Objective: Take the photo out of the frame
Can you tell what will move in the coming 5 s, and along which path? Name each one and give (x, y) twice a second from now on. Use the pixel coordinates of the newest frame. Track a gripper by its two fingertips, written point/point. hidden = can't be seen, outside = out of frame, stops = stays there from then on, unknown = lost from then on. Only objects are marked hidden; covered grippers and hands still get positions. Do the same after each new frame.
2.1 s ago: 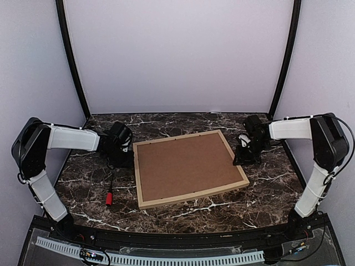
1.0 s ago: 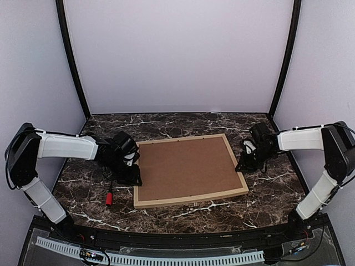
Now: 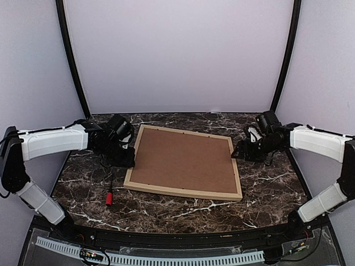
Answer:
robot's left gripper: (130, 165)/(134, 165) (133, 157)/(137, 157) (133, 157)/(137, 157) (133, 154)/(137, 154) (137, 150)/(137, 150) (127, 166)/(131, 166) (126, 169)/(130, 169) (127, 170)/(130, 170) (127, 170)/(130, 170) (123, 173)/(129, 173) (119, 186)/(133, 182)
robot's right gripper: (232, 156)/(245, 159) (211, 160)/(221, 154) (188, 188)/(194, 171) (184, 193)/(187, 179) (183, 192)/(185, 183) (187, 199)/(190, 187) (184, 196)/(186, 189) (182, 194)/(183, 190) (182, 195)/(183, 191) (183, 197)/(184, 193) (185, 197)/(186, 193)

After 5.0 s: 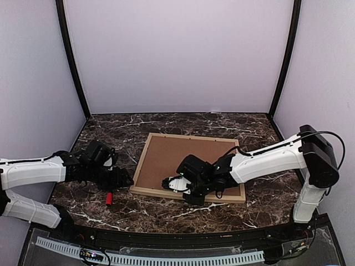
light wooden frame: (190, 165) (189, 164) (187, 163) (187, 162) (186, 159) (184, 155) (183, 151) (181, 151) (176, 151) (179, 147) (187, 140)
brown backing board: (190, 165) (189, 164) (187, 163) (187, 162) (186, 159) (184, 155) (183, 151) (181, 151) (176, 150) hidden hidden
robot's left gripper: (119, 186)/(133, 182) (122, 190)/(133, 181) (128, 190)/(135, 178) (134, 181)/(136, 174) (130, 175)/(132, 168) (129, 166)/(131, 159) (128, 160)/(131, 153) (124, 161)/(127, 154) (116, 157)/(119, 146) (101, 152)/(107, 135) (74, 132)/(85, 119)
robot's right gripper: (185, 196)/(186, 192) (184, 193)/(184, 190) (181, 191)/(182, 187) (179, 190)/(180, 186) (168, 181)/(174, 166) (150, 185)/(158, 158) (157, 178)/(162, 163) (158, 172)/(160, 166) (151, 166)/(153, 160) (153, 155)/(155, 147) (148, 108)/(153, 100)

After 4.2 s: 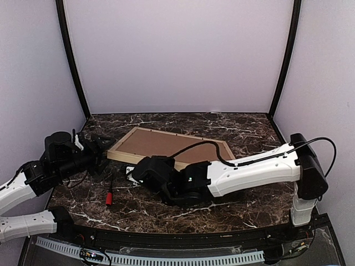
light wooden frame: (174, 151) (182, 144) (190, 137) (198, 130) (200, 151) (193, 151) (185, 146) (184, 146) (184, 146) (185, 146) (188, 144)
cat and books photo: hidden hidden hidden (197, 131) (199, 151) (193, 152) (185, 147) (184, 146) (184, 147) (185, 146) (188, 145)
white mat with clear pane: hidden hidden hidden (197, 131) (199, 151) (193, 152) (185, 147) (184, 146) (184, 147) (185, 146) (188, 145)
robot's left gripper: (111, 157)/(115, 139) (87, 141)/(95, 126) (70, 126)/(83, 116) (90, 133)/(108, 127) (123, 158)/(137, 157) (148, 141)/(164, 155) (184, 158)/(196, 191) (183, 148)/(193, 169) (181, 153)/(193, 175) (178, 157)/(183, 164) (176, 156)/(181, 164)
robot's right gripper: (153, 164)/(154, 157) (150, 126)/(153, 118) (151, 94)/(158, 88) (211, 88)/(217, 90) (228, 111)/(232, 115) (225, 118)/(229, 123) (217, 113)/(221, 118) (216, 116)/(220, 121) (216, 116)/(220, 121) (216, 117)/(220, 122) (230, 116)/(251, 130)

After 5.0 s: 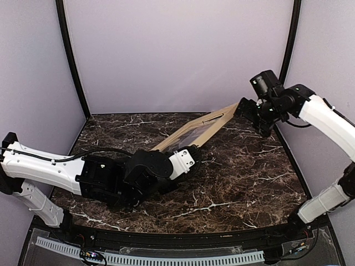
light wooden frame: (189, 144) (189, 143) (189, 142) (189, 141) (189, 142) (189, 142) (189, 141) (190, 143) (157, 142) (140, 144) (132, 146)
cat and books photo: (189, 145) (189, 144) (189, 143) (189, 144) (192, 147) (195, 152) (201, 168) (201, 172) stops
brown backing board: hidden hidden hidden hidden hidden (197, 157) (203, 170) (204, 174) stops
white mat with clear pane: (189, 145) (189, 144) (189, 143) (189, 144) (192, 147) (195, 152) (201, 168) (201, 172) stops
robot's left gripper: (177, 155)/(182, 163) (180, 154)/(185, 162) (180, 154)/(185, 161) (181, 155)/(186, 162) (181, 156)/(187, 164) (181, 158)/(187, 166) (182, 160)/(188, 167) (186, 162)/(191, 169) (159, 167)/(164, 174) (137, 169)/(141, 175) (133, 173)/(137, 180)
robot's right gripper: (234, 115)/(255, 130) (253, 130)/(264, 148) (242, 117)/(242, 136) (236, 112)/(236, 131) (223, 126)/(225, 136) (226, 141)/(226, 142) (233, 151)/(242, 165) (248, 142)/(262, 157) (247, 143)/(262, 157) (244, 145)/(259, 158) (244, 148)/(260, 160)

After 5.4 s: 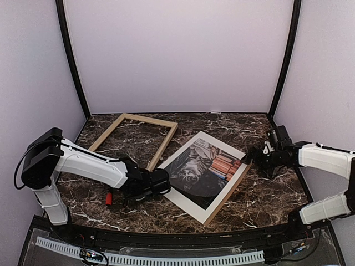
cat and books photo: (201, 172) (201, 172) (201, 172) (201, 172) (201, 172) (201, 172) (201, 172) (199, 172) (197, 171) (202, 177) (209, 183)
white mat with clear pane: (201, 172) (201, 172) (201, 172) (201, 172) (201, 172) (201, 172) (200, 172) (199, 172) (197, 171) (201, 177) (209, 183)
robot's left gripper: (135, 182)/(142, 192) (167, 169)/(183, 189) (183, 189)/(188, 210) (176, 154)/(189, 165) (173, 151)/(186, 156) (170, 154)/(184, 158) (168, 153)/(182, 157) (169, 155)/(182, 159) (168, 155)/(179, 158) (176, 168)/(186, 169) (177, 183)/(187, 186)
robot's right gripper: (241, 161)/(256, 172) (240, 154)/(253, 165) (224, 173)/(233, 185) (215, 181)/(225, 194) (215, 181)/(225, 195) (213, 183)/(224, 196) (214, 185)/(227, 199) (211, 184)/(224, 198) (207, 183)/(219, 197) (210, 170)/(220, 182) (223, 176)/(239, 183)

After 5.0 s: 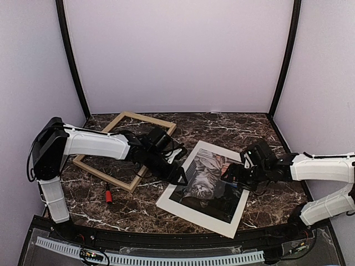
white mat with clear pane: (209, 183) (209, 183) (209, 183) (209, 183) (208, 183) (207, 182) (205, 182) (202, 180) (196, 177) (188, 170) (182, 155)
robot's left gripper: (177, 182)/(187, 185) (175, 199)/(185, 204) (189, 209)/(198, 214) (189, 195)/(199, 201) (161, 187)/(173, 192) (167, 199)/(178, 205) (185, 207)/(195, 210) (193, 210)/(201, 213) (194, 210)/(201, 213) (180, 195)/(190, 199) (176, 191)/(185, 201)
robot's right gripper: (222, 178)/(238, 185) (240, 180)/(260, 185) (239, 197)/(258, 203) (234, 206)/(249, 215) (229, 208)/(239, 217) (231, 214)/(244, 223) (225, 216)/(235, 224) (228, 209)/(234, 215) (225, 206)/(229, 210) (212, 193)/(212, 193) (204, 166)/(217, 171)

